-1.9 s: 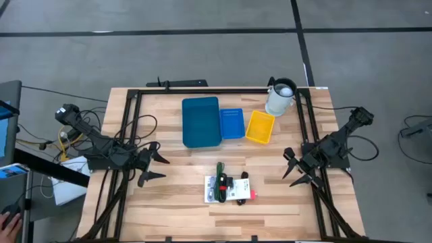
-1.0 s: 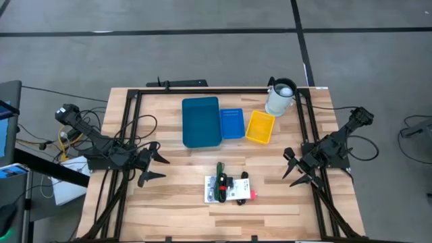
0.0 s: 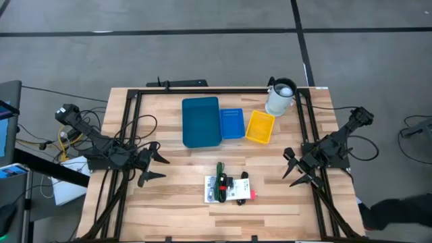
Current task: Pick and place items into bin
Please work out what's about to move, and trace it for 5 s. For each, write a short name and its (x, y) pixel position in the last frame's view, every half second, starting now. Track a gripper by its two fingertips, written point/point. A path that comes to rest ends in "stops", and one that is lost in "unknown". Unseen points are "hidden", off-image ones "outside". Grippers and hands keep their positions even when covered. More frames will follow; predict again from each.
robot's right gripper: (289, 186)/(282, 179) (289, 186)/(282, 179) (289, 186)/(282, 179) (289, 186)/(283, 179) (294, 182)/(288, 174) (277, 168)/(274, 160) (273, 173)/(269, 163) (271, 175)/(269, 166) (271, 178)/(269, 168) (270, 182)/(269, 172) (271, 187)/(269, 176)

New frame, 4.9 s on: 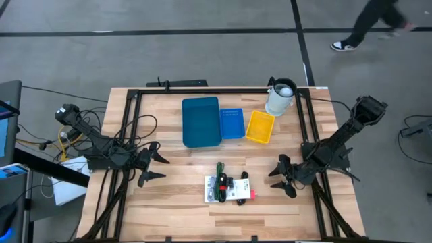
robot's right gripper: (270, 186)/(269, 176) (266, 189)/(265, 179) (262, 193)/(260, 182) (261, 197)/(260, 186) (261, 200)/(260, 189) (260, 201)/(258, 189) stops

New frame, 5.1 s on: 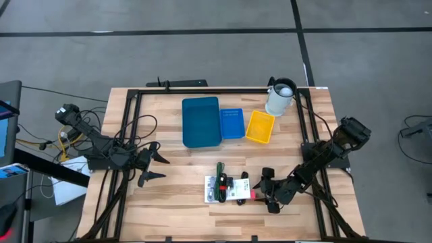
robot's right gripper: (258, 202)/(256, 190) (262, 204)/(260, 192) (273, 199)/(271, 187) (269, 189)/(269, 178) (268, 185)/(271, 177) (257, 181)/(261, 177) (254, 178)/(258, 175) (252, 181)/(257, 178) stops

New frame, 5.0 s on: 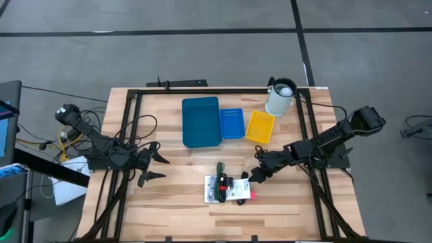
robot's right gripper: (249, 181)/(254, 178) (247, 186)/(251, 183) (245, 187)/(250, 184) (245, 187)/(249, 183) (244, 187)/(248, 183) (244, 187)/(248, 183) (242, 189)/(245, 186) stops

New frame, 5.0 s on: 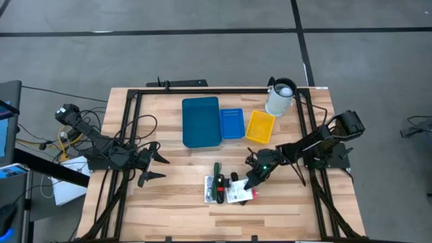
small white box: (238, 191) (240, 192) (236, 184) (232, 147) (238, 112) (237, 113) (234, 117) (234, 117) (234, 118) (234, 120) (234, 122)
black charger plug: (226, 183) (227, 171) (226, 167) stops
robot's right gripper: (244, 189)/(245, 189) (245, 190)/(246, 190) (242, 181)/(243, 181) (238, 145)/(238, 144) (243, 118)/(244, 116) (240, 119)/(242, 118) (237, 122)/(239, 120) stops

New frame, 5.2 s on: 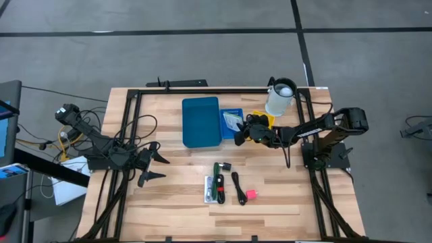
robot's right gripper: (237, 124)/(240, 122) (237, 124)/(240, 122) (236, 125)/(241, 122) (235, 126)/(241, 121) (235, 120)/(241, 116) (225, 149)/(227, 142) (229, 174)/(230, 167) (234, 179)/(234, 173) (238, 185)/(238, 179) (233, 188)/(232, 182) (231, 191)/(231, 185)

